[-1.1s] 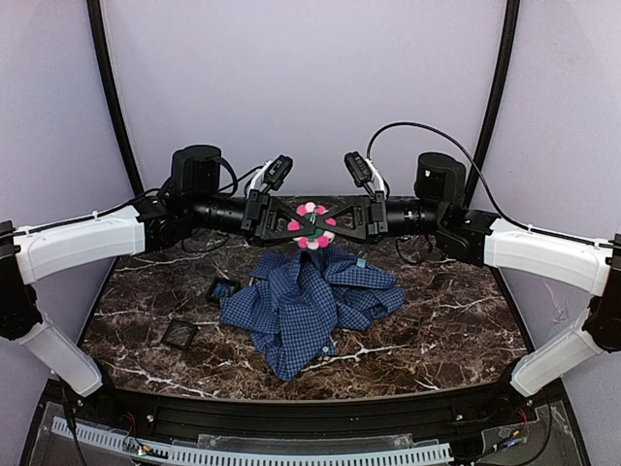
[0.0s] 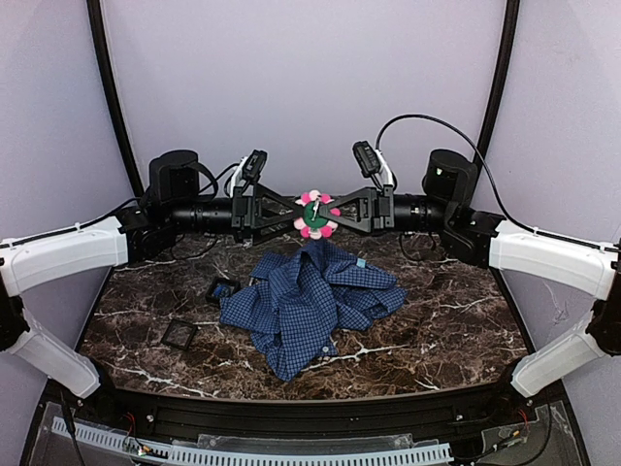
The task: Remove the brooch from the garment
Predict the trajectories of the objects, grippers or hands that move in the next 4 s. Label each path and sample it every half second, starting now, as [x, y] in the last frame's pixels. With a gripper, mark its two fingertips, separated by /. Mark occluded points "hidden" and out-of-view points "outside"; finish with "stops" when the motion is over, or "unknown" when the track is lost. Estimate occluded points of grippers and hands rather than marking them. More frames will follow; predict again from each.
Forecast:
pink flower brooch: [316, 215] [306, 219] [293, 224] [253, 251] [175, 312] [158, 329] [165, 332] [172, 334] [179, 336]
left gripper: [304, 210]/[300, 224] [293, 213]/[291, 220] [282, 217]/[281, 223] [247, 246]/[244, 249] [177, 309]/[172, 311] [162, 323]/[157, 325] [173, 311]/[165, 315] [184, 300]/[173, 304] [193, 289]/[180, 294]
right gripper: [319, 209]/[319, 213] [325, 205]/[325, 212] [331, 201]/[333, 212] [339, 200]/[341, 211] [350, 205]/[350, 209] [359, 204]/[359, 208] [370, 207]/[370, 211] [381, 209]/[381, 213] [390, 212]/[391, 216]

